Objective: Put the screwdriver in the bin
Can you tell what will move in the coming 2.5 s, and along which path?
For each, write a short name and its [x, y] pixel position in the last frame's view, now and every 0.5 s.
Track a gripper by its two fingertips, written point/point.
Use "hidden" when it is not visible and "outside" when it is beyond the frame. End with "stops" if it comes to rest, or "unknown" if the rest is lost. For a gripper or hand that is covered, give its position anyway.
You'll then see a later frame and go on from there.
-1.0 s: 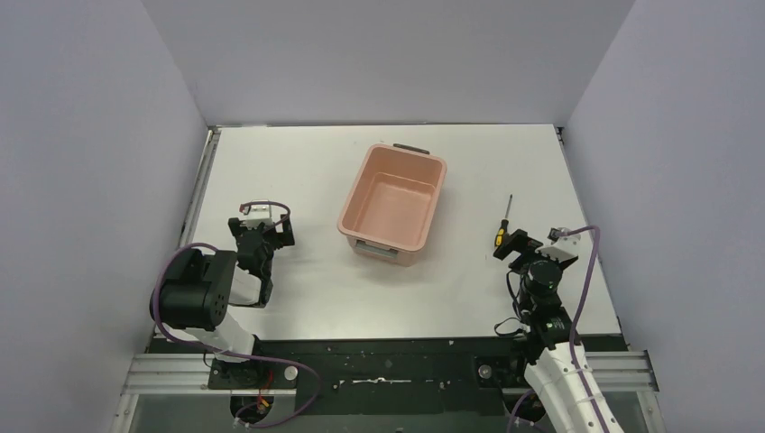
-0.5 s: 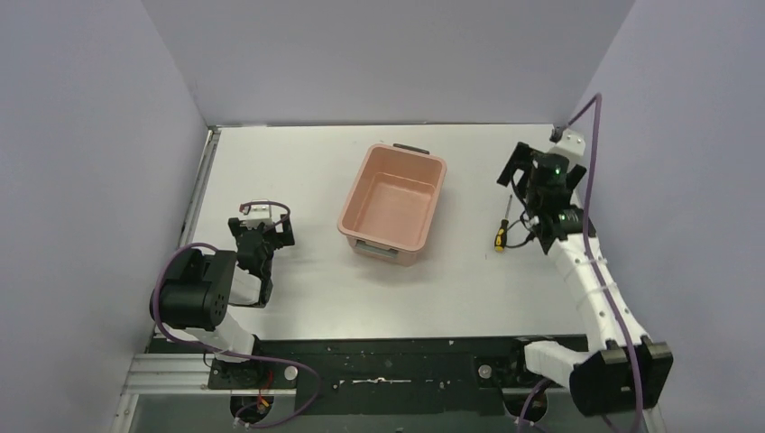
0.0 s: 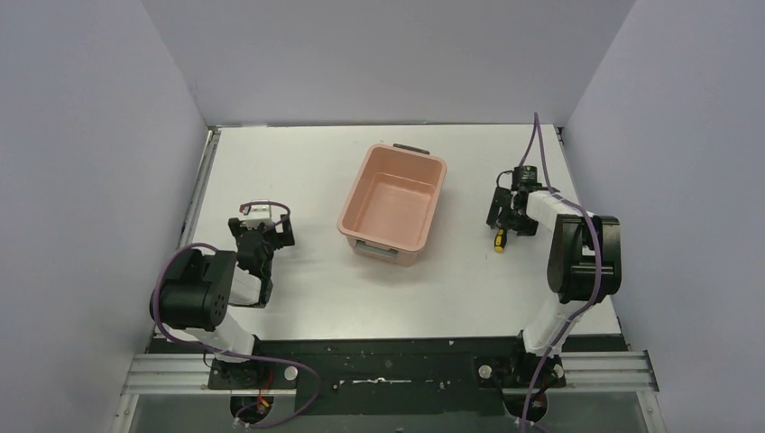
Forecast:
yellow and black screwdriver: [503, 224] [457, 211] [405, 196] [396, 208] [401, 216] [403, 219]
right gripper: [490, 224]/[526, 232] [454, 216]/[463, 216] [402, 204]/[411, 203] [413, 200]/[441, 199] [450, 187]/[503, 188] [467, 195]/[530, 197]

